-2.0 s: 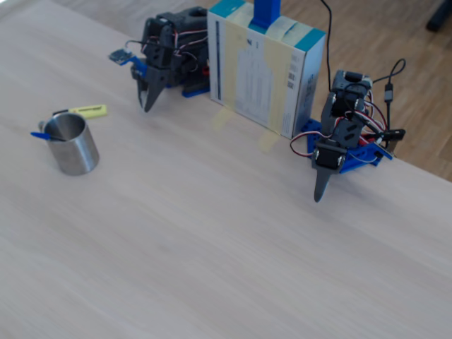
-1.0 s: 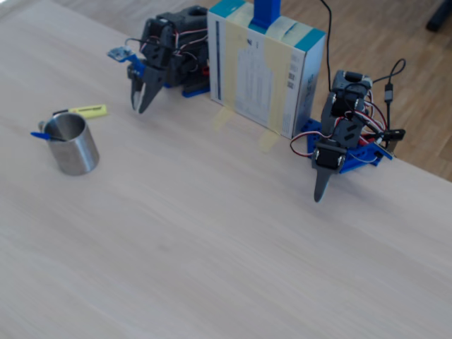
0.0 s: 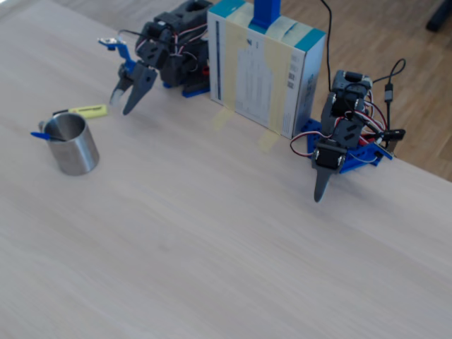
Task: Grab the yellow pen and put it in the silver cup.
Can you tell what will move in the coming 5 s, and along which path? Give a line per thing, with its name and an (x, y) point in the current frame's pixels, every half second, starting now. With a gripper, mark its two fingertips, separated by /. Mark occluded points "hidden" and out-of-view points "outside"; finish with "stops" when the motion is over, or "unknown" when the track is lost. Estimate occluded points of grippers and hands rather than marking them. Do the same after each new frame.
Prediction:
gripper: (117, 117)/(119, 116) (100, 99)/(103, 101) (95, 87)/(101, 88) (87, 88)/(96, 86) (82, 92)/(93, 89) (75, 94)/(87, 90) (67, 103)/(80, 98) (63, 110)/(76, 103) (68, 114)/(81, 106) (77, 120)/(90, 111) (84, 126)/(96, 115)

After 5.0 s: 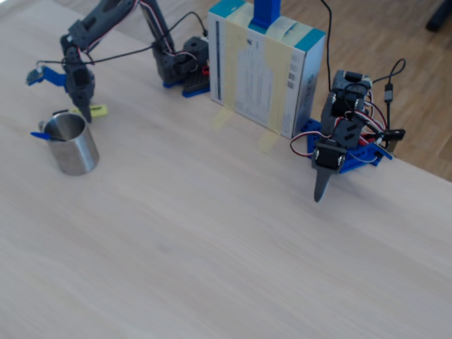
yellow highlighter pen: (80, 113) (80, 113) (79, 116) (79, 117) (82, 117) (79, 114) (71, 108) (69, 99) (66, 89) (57, 77) (45, 69)
gripper: (84, 126)/(96, 115) (80, 131)/(92, 120) (78, 130)/(84, 125) (77, 131)/(82, 126) (76, 129)/(81, 124) (71, 126)/(77, 121) (62, 119)/(67, 116) (60, 109)/(66, 106) (56, 96)/(62, 94) (49, 83)/(54, 82) (30, 69)/(33, 69)

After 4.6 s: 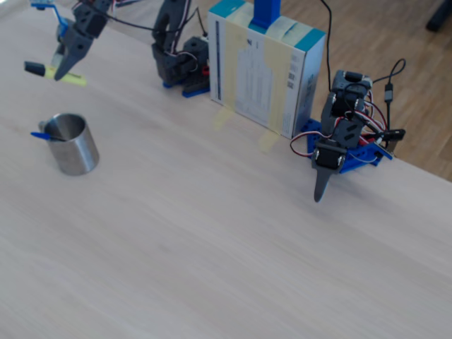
yellow highlighter pen: (55, 74) (43, 67) (30, 60) (24, 58) (34, 68) (42, 79) (43, 86) (42, 95) (40, 107) (40, 113) (39, 114)
gripper: (45, 80)/(50, 79) (26, 67)/(29, 67) (14, 55)/(15, 57) (16, 55)/(14, 58) (28, 68)/(26, 71) (37, 75)/(35, 79) (38, 80)/(36, 84) (36, 96)/(34, 99) (34, 108)/(34, 110) (33, 115)/(33, 117) (31, 118)/(32, 119)

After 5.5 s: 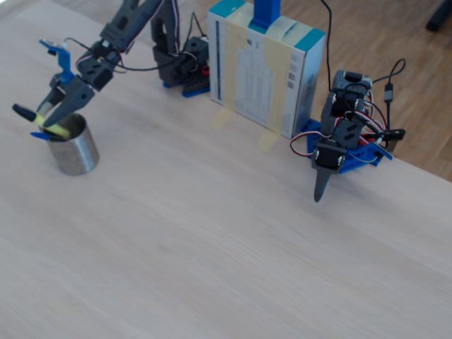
yellow highlighter pen: (41, 121) (42, 125) (37, 123) (36, 122) (36, 122) (36, 122) (38, 124) (43, 132) (52, 138) (62, 140) (63, 139)
silver cup: (71, 144) (67, 145) (61, 145) (60, 144) (60, 144) (60, 144) (61, 145) (59, 144) (59, 147) (61, 152) (61, 151)
blue pen: (61, 141) (55, 142) (46, 140) (44, 138) (44, 138) (44, 138) (44, 138) (43, 137) (43, 140) stops
gripper: (33, 124)/(34, 125) (36, 131)/(37, 132) (33, 133)/(35, 133) (33, 133)/(35, 133) (33, 133)/(35, 133) (33, 133)/(34, 133) (33, 133)/(35, 133) (33, 133)/(35, 133) (37, 137)/(39, 137) (42, 138)/(46, 138) (41, 127)/(41, 131)

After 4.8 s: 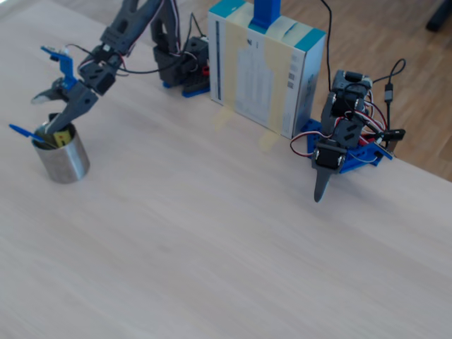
gripper: (40, 131)/(42, 134) (43, 122)/(42, 127) (53, 112)/(50, 118) (64, 103)/(60, 110) (73, 95)/(67, 104) (82, 87)/(74, 98) (93, 96)/(87, 106) (100, 100)/(93, 108) (105, 103)/(101, 109) (114, 108)/(112, 109) (123, 113)/(123, 110)

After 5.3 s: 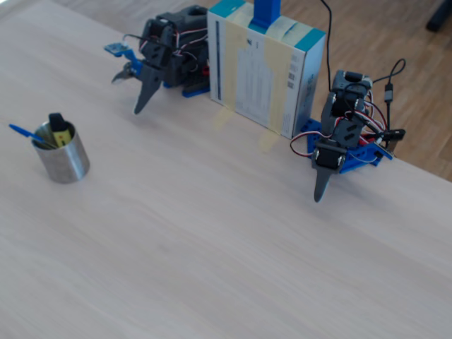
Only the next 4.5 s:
gripper: (129, 115)/(129, 109) (139, 116)/(140, 106) (141, 117)/(142, 110) (142, 117)/(142, 113) (143, 117)/(142, 114) stops

